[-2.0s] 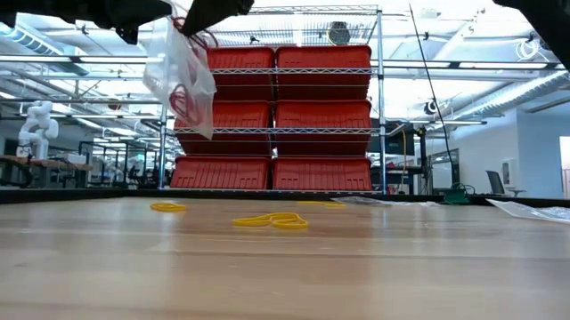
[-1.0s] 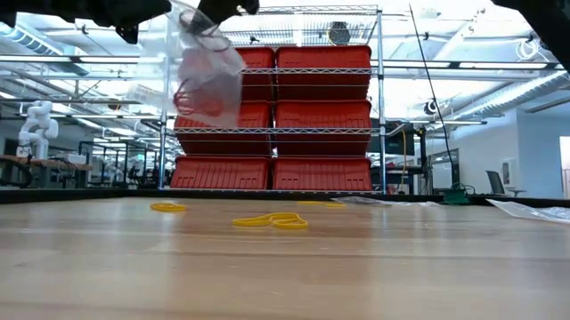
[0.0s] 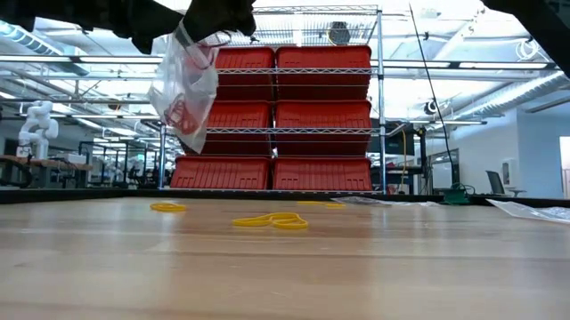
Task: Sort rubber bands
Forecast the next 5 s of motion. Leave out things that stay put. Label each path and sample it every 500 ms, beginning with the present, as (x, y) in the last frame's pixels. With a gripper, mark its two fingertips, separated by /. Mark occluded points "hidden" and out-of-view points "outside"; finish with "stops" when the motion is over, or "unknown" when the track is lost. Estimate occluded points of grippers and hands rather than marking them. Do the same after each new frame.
clear zipper bag: (185, 85) (204, 78) (212, 81) (219, 84) (218, 89) (221, 94) (243, 128) (265, 162) (287, 196) (287, 196) (274, 196)
red rubber bands: (206, 51) (218, 67) (215, 84) (212, 100) (210, 105) (212, 113) (232, 144) (252, 175) (272, 205) (272, 205) (258, 206)
red rubber bands: (182, 116) (209, 109) (219, 114) (228, 119) (225, 124) (228, 131) (240, 156) (253, 181) (265, 206) (265, 206) (252, 207)
robot's left gripper: (191, 25)/(191, 25) (193, 25)/(193, 25) (198, 31)/(198, 31) (204, 24)/(204, 24) (204, 28)/(204, 28) (209, 35)/(209, 35) (233, 83)/(233, 83) (266, 133)/(266, 133) (293, 129)/(293, 125) (273, 161)/(275, 161) (276, 172)/(276, 172)
robot's right gripper: (177, 39)/(182, 43) (201, 34)/(209, 42) (216, 10)/(223, 20) outside/(256, 8) (323, 32)/(321, 36) (342, 114)/(342, 115) (351, 123)/(351, 124) (351, 124)/(350, 124) (351, 126)/(352, 134) (340, 164)/(349, 175) (289, 190)/(298, 199)

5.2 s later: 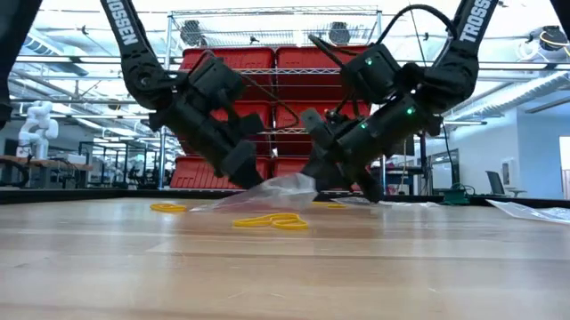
clear zipper bag: (265, 196) (281, 201) (296, 205) (299, 206) (298, 205) (298, 205) (307, 207) (289, 172) (321, 152) (324, 142) (325, 138)
red rubber bands: (249, 206) (261, 207) (272, 207) (272, 206) (272, 206) (272, 206) (274, 208) (276, 185) (307, 175) (307, 168) (305, 164)
red rubber bands: (242, 207) (255, 207) (268, 207) (269, 206) (268, 206) (268, 206) (269, 208) (269, 189) (299, 181) (298, 175) (298, 171)
robot's left gripper: (269, 192)/(269, 192) (263, 205)/(263, 205) (259, 203)/(259, 203) (261, 144)/(262, 144) (264, 141)/(265, 138) (263, 142)/(264, 139) (258, 143)/(260, 141) (263, 132)/(260, 124) (272, 101)/(268, 91) (278, 85)/(273, 78) (277, 82)/(277, 82)
robot's right gripper: (293, 188)/(299, 194) (308, 194)/(308, 194) (328, 179)/(328, 179) (321, 160)/(321, 160) (331, 177)/(334, 178) (319, 206)/(334, 211) (315, 203)/(316, 203) (280, 130)/(280, 130) (296, 95)/(296, 95) (297, 78)/(297, 78) (296, 78)/(296, 78)

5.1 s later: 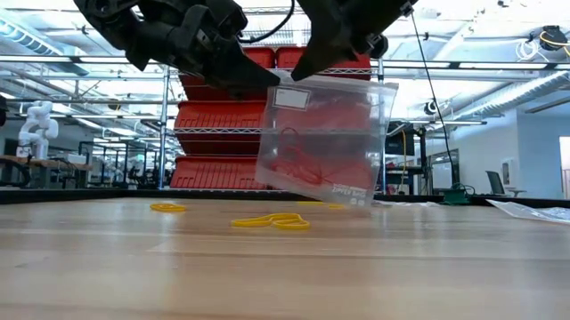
clear zipper bag: (325, 138) (325, 139) (326, 141) (324, 142) (325, 141) (319, 136) (307, 137) (302, 139) stops
red rubber bands: (305, 164) (308, 165) (311, 167) (310, 169) (311, 167) (304, 164) (289, 166) (284, 167) (286, 167) (284, 168) (281, 169)
red rubber bands: (298, 170) (299, 171) (299, 172) (296, 175) (298, 172) (291, 167) (279, 169) (275, 170) (277, 169) (275, 170) (272, 171)
robot's left gripper: (277, 82)/(277, 81) (277, 83)/(276, 83) (277, 81)/(277, 81) (275, 86)/(275, 86) (276, 85)/(276, 85) (268, 78)/(268, 78) (266, 82)/(266, 82) stops
robot's right gripper: (293, 76)/(294, 76) (272, 68)/(280, 71) (276, 83)/(280, 84) (285, 90)/(285, 90) (315, 87)/(316, 87) (355, 98)/(355, 98) (363, 85)/(363, 85) (339, 77)/(344, 82) (329, 89)/(333, 93) (340, 102)/(340, 103) (373, 114)/(373, 114)

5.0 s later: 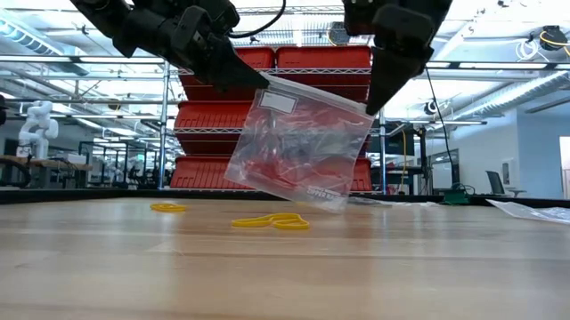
clear zipper bag: (300, 140) (279, 160) (225, 180) (230, 193) (242, 200) stops
red rubber bands: (281, 169) (265, 178) (226, 192) (232, 198) (243, 201) stops
red rubber bands: (272, 171) (258, 179) (223, 193) (232, 199) (243, 201) stops
empty clear zipper bag: (538, 212) (538, 212) (538, 212) (538, 212) (538, 212) (538, 212) (532, 212) (518, 213) (503, 213) (439, 211) (411, 210)
robot's left gripper: (265, 84)/(265, 84) (252, 113)/(252, 113) (205, 152)/(205, 152) (200, 169)/(202, 171) (201, 166)/(202, 167) (219, 128)/(219, 128) (239, 114)/(239, 114) (238, 117)/(238, 117) stops
robot's right gripper: (373, 114)/(373, 114) (379, 116)/(379, 116) (374, 107)/(374, 107) (385, 115)/(385, 115) (515, 187)/(515, 187) outside outside outside (511, 229)/(511, 229) (397, 177)/(397, 177) (417, 186)/(417, 186)

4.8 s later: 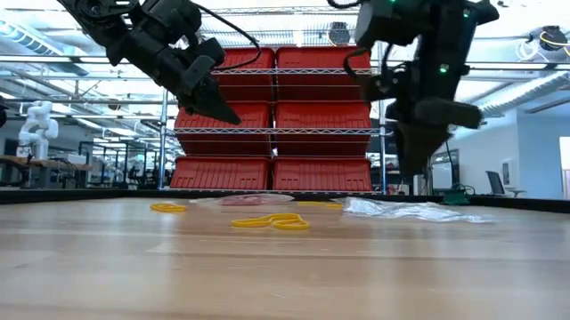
empty clear zipper bag: (414, 211) (405, 210) (376, 208) (371, 208) (373, 208) (374, 198) (328, 165) (321, 160) (313, 156) (308, 153) (304, 150)
robot's left gripper: (236, 120)/(236, 120) (236, 120)/(236, 120) (235, 120)/(235, 120) (236, 120)/(236, 120) (236, 120)/(236, 120) (236, 119)/(236, 119) (248, 95)/(248, 95) (266, 79)/(260, 70) (282, 96)/(279, 89) (286, 90)/(284, 84) (284, 92)/(282, 89)
robot's right gripper: (402, 179)/(402, 179) (427, 215)/(427, 215) (404, 192)/(404, 192) (409, 172)/(405, 168) (428, 231)/(410, 213) (374, 219)/(374, 218) (327, 117)/(327, 117) (320, 111)/(320, 111) (310, 104)/(310, 104) (303, 99)/(303, 99) (301, 97)/(301, 97)

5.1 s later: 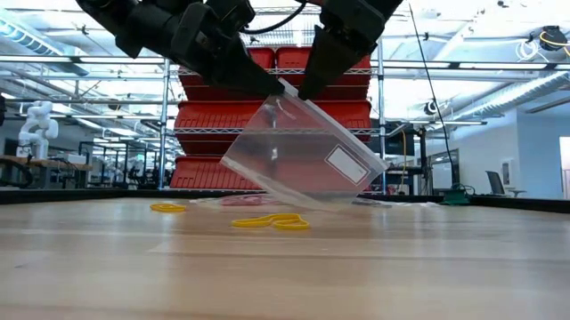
empty clear zipper bag: (303, 149) (306, 150) (304, 153) (297, 156) (295, 158) (293, 159) (291, 160) (289, 160) stops
robot's left gripper: (283, 91)/(282, 90) (283, 91)/(283, 90) (282, 93)/(282, 93) (280, 102)/(280, 102) (279, 105)/(279, 105) (277, 108)/(277, 108) (276, 110)/(276, 110) (275, 112)/(275, 112) (275, 112)/(275, 112) (275, 111)/(275, 111) (275, 106)/(275, 106)
robot's right gripper: (300, 96)/(300, 96) (298, 90)/(299, 90) (292, 75)/(298, 79) (315, 126)/(318, 126) (315, 132)/(319, 133) (302, 130)/(307, 131) (284, 118)/(291, 119) (286, 96)/(294, 98) (284, 113)/(291, 115) (287, 115)/(287, 115) (310, 133)/(310, 133)

